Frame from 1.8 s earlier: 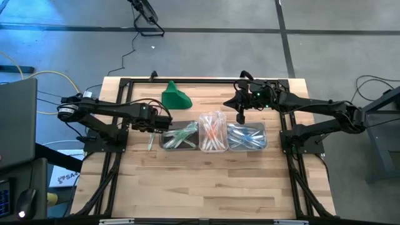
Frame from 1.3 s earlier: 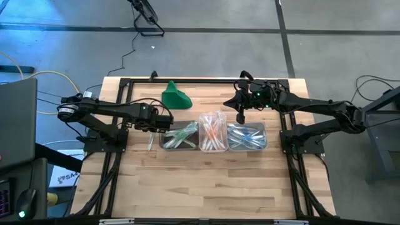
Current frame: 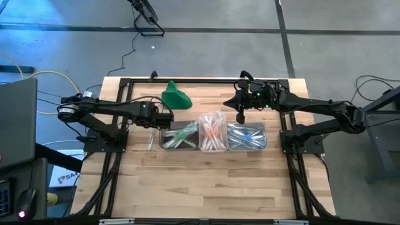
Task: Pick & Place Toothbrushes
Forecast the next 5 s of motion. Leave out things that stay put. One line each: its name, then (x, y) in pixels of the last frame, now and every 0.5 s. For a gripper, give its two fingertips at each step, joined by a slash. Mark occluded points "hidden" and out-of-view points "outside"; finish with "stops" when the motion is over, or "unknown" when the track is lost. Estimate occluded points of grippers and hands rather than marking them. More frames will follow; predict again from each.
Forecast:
green wrapped toothbrush: (152, 134) (152, 134) (152, 134) (152, 134) (152, 134) (152, 134) (151, 134) (153, 126) (160, 114) (170, 114) (177, 114)
robot's left gripper: (146, 120)/(152, 121) (148, 113)/(154, 114) (145, 125)/(148, 126) (153, 120)/(156, 121) (152, 119)/(158, 121) (150, 122)/(156, 123) (153, 123)/(154, 123) (162, 116)/(163, 117) (167, 101)/(167, 102) (183, 105)/(184, 105) (188, 103)/(188, 104)

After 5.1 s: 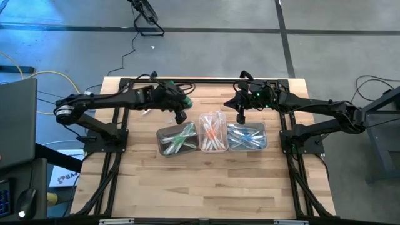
green wrapped toothbrush: (179, 113) (182, 121) (182, 131) (183, 133) (183, 134) (183, 134) (183, 134) (183, 134) (184, 134) (186, 134) (189, 135)
robot's left gripper: (190, 104)/(190, 105) (191, 114)/(191, 115) (191, 127)/(191, 127) (189, 127)/(190, 130) (183, 119)/(186, 124) (157, 130)/(158, 131) (150, 137)/(150, 137) (154, 132)/(154, 132) (154, 128)/(154, 128) (158, 138)/(158, 138) (162, 135)/(162, 135)

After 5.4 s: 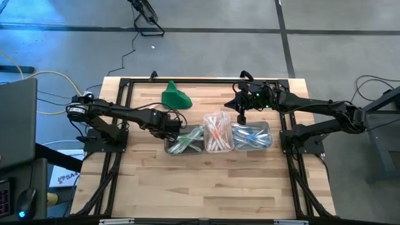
robot's left gripper: (162, 133)/(162, 133) (162, 128)/(162, 128) (156, 118)/(156, 118) (156, 107)/(156, 107) (154, 101)/(154, 101) (150, 100)/(151, 100) (149, 98)/(153, 101) (149, 103)/(153, 106) (150, 107)/(153, 110) (151, 110)/(152, 110) (157, 109)/(157, 109)

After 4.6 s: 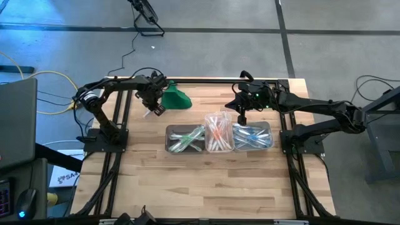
orange wrapped toothbrush: (154, 108) (160, 106) (166, 100) (178, 95) (189, 96) (198, 95) (207, 93) (213, 92) (214, 93) (214, 94) (217, 96)
green plastic scoop: (176, 97) (182, 98) (188, 95) (199, 97) (204, 102) stops
robot's left gripper: (151, 110)/(152, 110) (158, 109)/(159, 109) (162, 101)/(163, 102) (173, 96)/(174, 96) (182, 100)/(182, 100) (204, 99)/(204, 99) (210, 96)/(210, 96) (211, 97)/(211, 97) (211, 97)/(210, 97) (210, 97)/(210, 98) (210, 92)/(210, 98)
robot's right gripper: (225, 106)/(225, 106) (225, 106)/(225, 106) (225, 106)/(225, 106) (225, 106)/(225, 106) (225, 106)/(225, 106) (225, 106)/(225, 105) (222, 94)/(222, 94) (214, 98)/(215, 92) (212, 96)/(214, 92) (213, 94)/(213, 93) (214, 96)/(214, 95)

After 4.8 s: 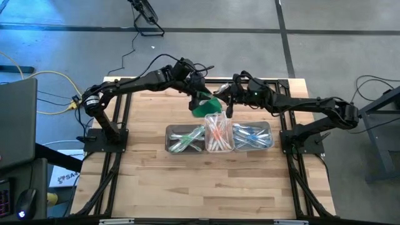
orange wrapped toothbrush: (214, 94) (222, 99) (228, 108) (226, 120) (222, 126) stops
robot's left gripper: (210, 93)/(210, 98) (209, 92)/(209, 99) (207, 98)/(207, 104) (205, 95)/(205, 102) (205, 96)/(204, 102) (204, 97)/(203, 103) (204, 96)/(204, 103) (210, 94)/(210, 99) (208, 96)/(208, 96) (184, 100)/(184, 100) (168, 99)/(168, 99)
robot's right gripper: (213, 94)/(213, 94) (218, 96)/(218, 96) (226, 108)/(226, 107) (228, 121)/(228, 121) (225, 128)/(225, 126) (224, 127)/(225, 122) (222, 114)/(222, 114) (216, 105)/(216, 105) (224, 103)/(224, 103) (235, 104)/(235, 103) (248, 103)/(248, 103)

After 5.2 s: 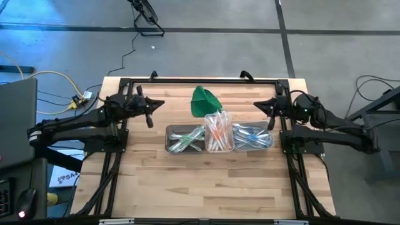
robot's left gripper: (165, 101)/(165, 101) (160, 103)/(160, 103) (158, 105)/(158, 105) (158, 105)/(158, 105) (158, 104)/(158, 104) (158, 105)/(158, 105) (158, 105)/(158, 105) (159, 108)/(159, 108) (154, 111)/(154, 111) (158, 117)/(158, 117) (158, 117)/(158, 117)
robot's right gripper: (253, 104)/(253, 104) (260, 104)/(260, 104) (268, 100)/(268, 100) (275, 99)/(276, 99) (259, 111)/(259, 110) (253, 117)/(253, 117) (252, 121)/(252, 121) (253, 115)/(253, 115) stops

